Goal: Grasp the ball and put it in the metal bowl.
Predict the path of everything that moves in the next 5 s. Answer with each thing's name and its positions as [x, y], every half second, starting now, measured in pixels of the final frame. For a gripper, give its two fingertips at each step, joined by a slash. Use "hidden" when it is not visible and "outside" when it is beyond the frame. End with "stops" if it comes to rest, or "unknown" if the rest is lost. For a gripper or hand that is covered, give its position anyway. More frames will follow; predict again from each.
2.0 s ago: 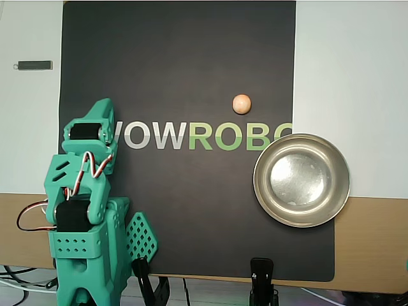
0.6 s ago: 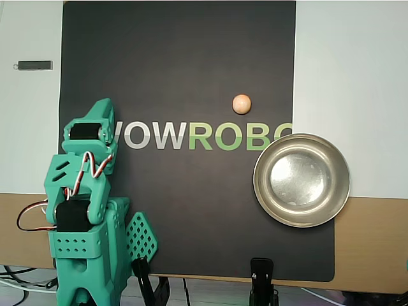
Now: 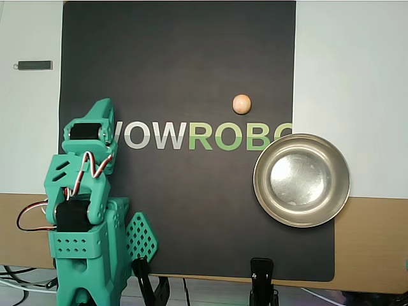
teal gripper: [109, 102]/[105, 99] [109, 102]/[105, 99] [109, 102]/[105, 99] [106, 101]/[102, 98] [106, 97]/[102, 94] [108, 93]/[105, 89] [121, 86]/[119, 82] [148, 87]/[146, 83] [170, 90]/[169, 85] [188, 94]/[188, 89] [198, 96]/[198, 92]

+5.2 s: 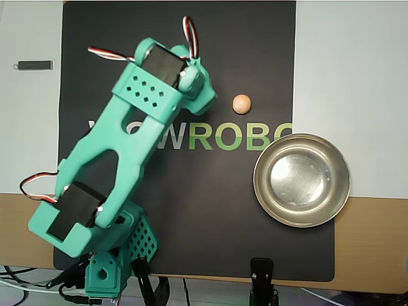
teal gripper: [199, 97]/[199, 92] [211, 97]/[212, 92] [223, 102]/[224, 98] [232, 105]/[233, 100] [240, 107]/[242, 102] [243, 105]/[245, 101] [239, 104]/[241, 101] [236, 106]/[238, 102] [235, 106]/[237, 102] [236, 105]/[238, 101] [237, 103]/[239, 99]

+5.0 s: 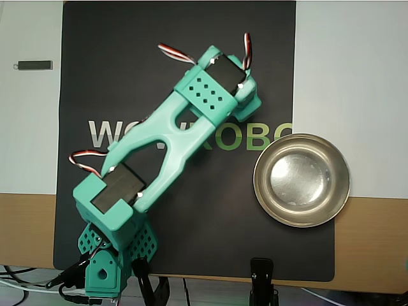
teal gripper: [237, 103]/[239, 99] [238, 104]/[240, 100] [238, 105]/[240, 101] [240, 106]/[242, 102] [241, 107]/[244, 102] [241, 108]/[250, 98] stops

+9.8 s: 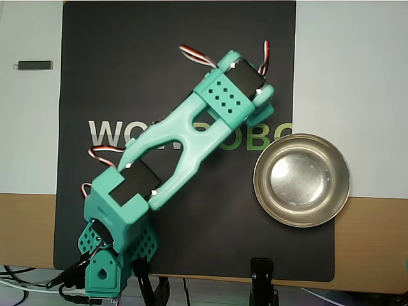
teal gripper: [237, 113]/[249, 100] [235, 120]/[248, 106] [251, 146]/[266, 134] [265, 172]/[282, 164] [273, 183]/[290, 175] [287, 182]/[303, 171] [294, 182]/[308, 169] [295, 183]/[308, 169] [295, 183]/[308, 168] [295, 184]/[309, 167] [295, 184]/[310, 164]

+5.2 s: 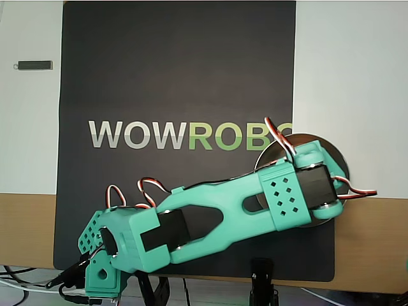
teal gripper: [295, 184]/[311, 163] [295, 184]/[311, 163] [295, 184]/[311, 163] [295, 184]/[312, 164] [277, 147]/[288, 124] [207, 114]/[212, 89] [145, 108]/[145, 83] [117, 101]/[113, 83] [116, 100]/[113, 87] [115, 99]/[112, 91] [115, 98]/[112, 95]

